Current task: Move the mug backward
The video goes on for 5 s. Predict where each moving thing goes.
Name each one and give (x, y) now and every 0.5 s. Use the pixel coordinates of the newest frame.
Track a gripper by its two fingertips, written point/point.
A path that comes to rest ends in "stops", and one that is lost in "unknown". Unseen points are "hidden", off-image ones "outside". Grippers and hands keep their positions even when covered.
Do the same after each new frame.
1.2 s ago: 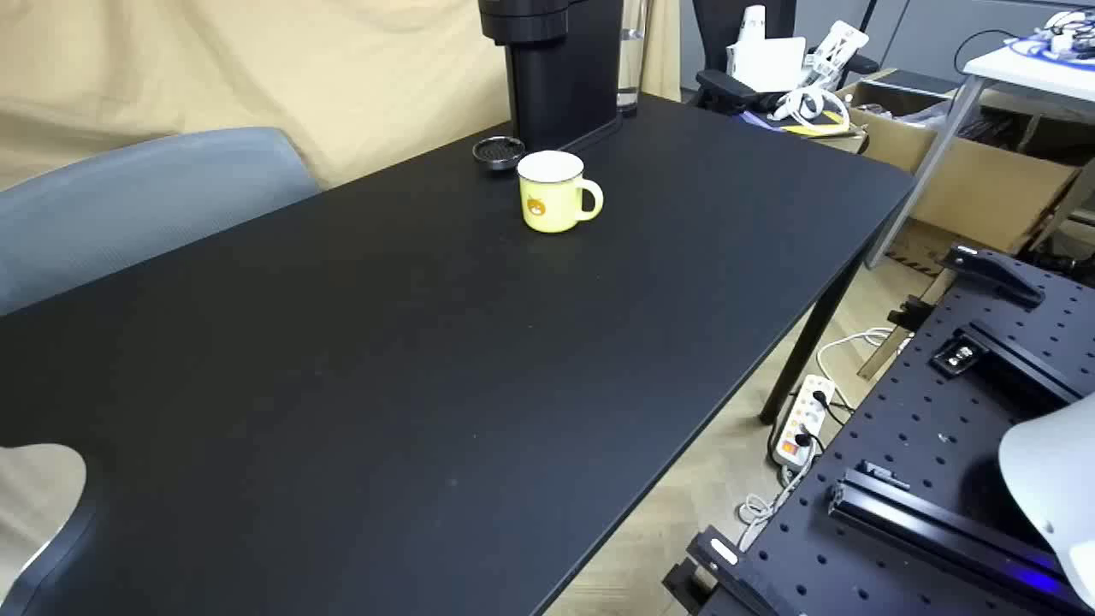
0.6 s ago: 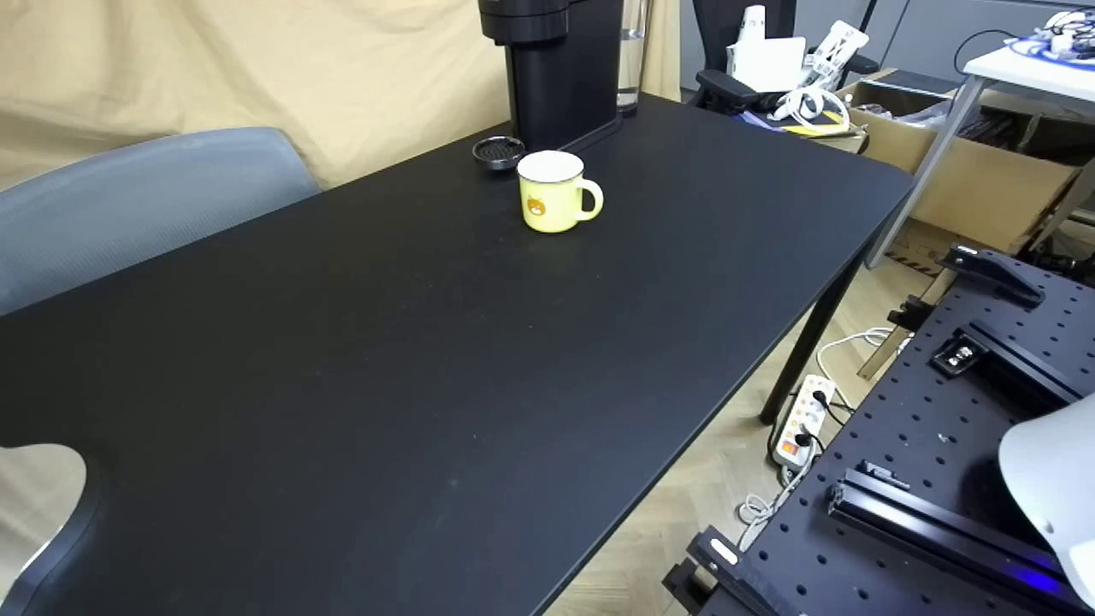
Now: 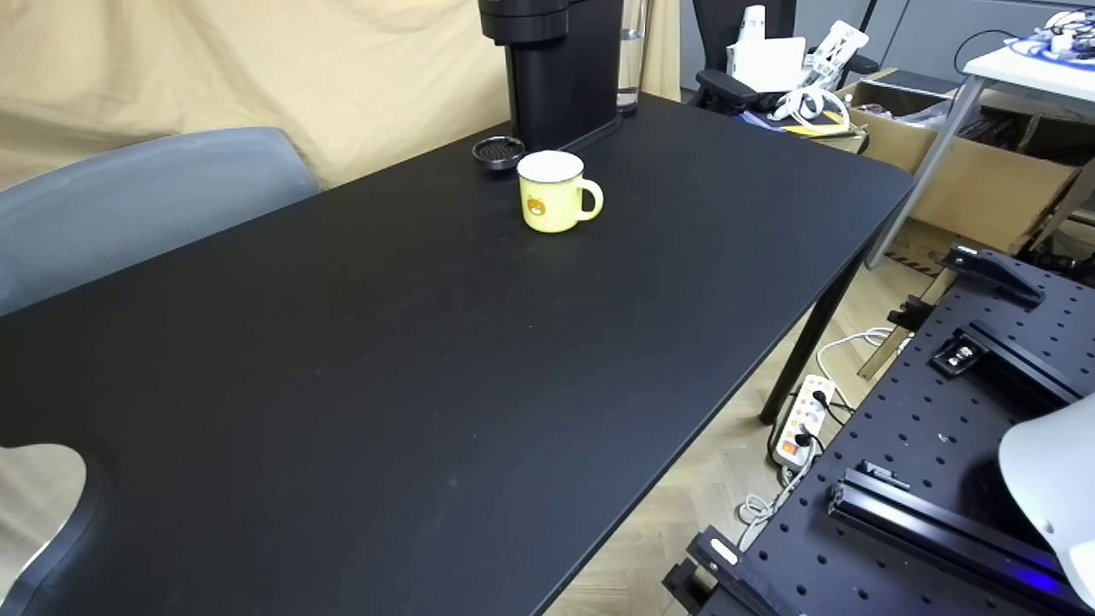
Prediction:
yellow mug: (556, 192) (556, 192) (556, 192) (556, 192) (556, 192) (556, 192) (556, 192) (556, 192) (555, 190) (554, 191) (573, 228)
gripper: outside outside (600, 31)/(558, 52) (590, 44)/(547, 66) (574, 118)/(536, 143) (568, 154)/(532, 181) (556, 167)/(523, 194) (539, 185)/(523, 199) (532, 191)/(529, 194) (536, 193)/(533, 197) (557, 234)/(555, 239)

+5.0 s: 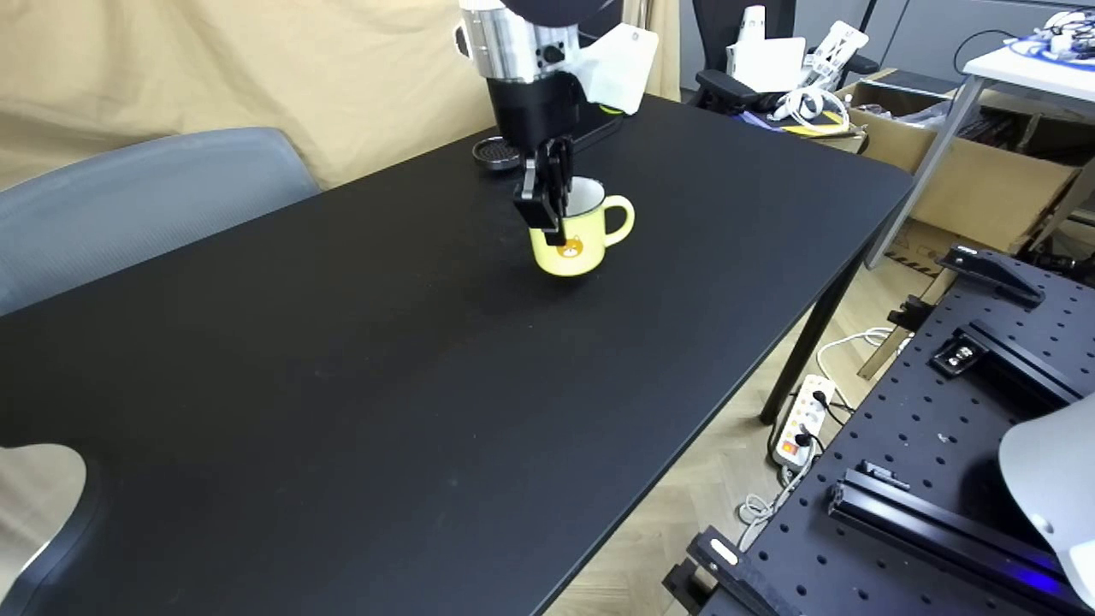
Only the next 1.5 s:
yellow mug: (573, 228) (592, 255) (598, 264) (597, 264)
gripper: (557, 234)/(555, 239) (577, 266)/(575, 271) (585, 264)/(580, 279) (601, 244)/(587, 284)

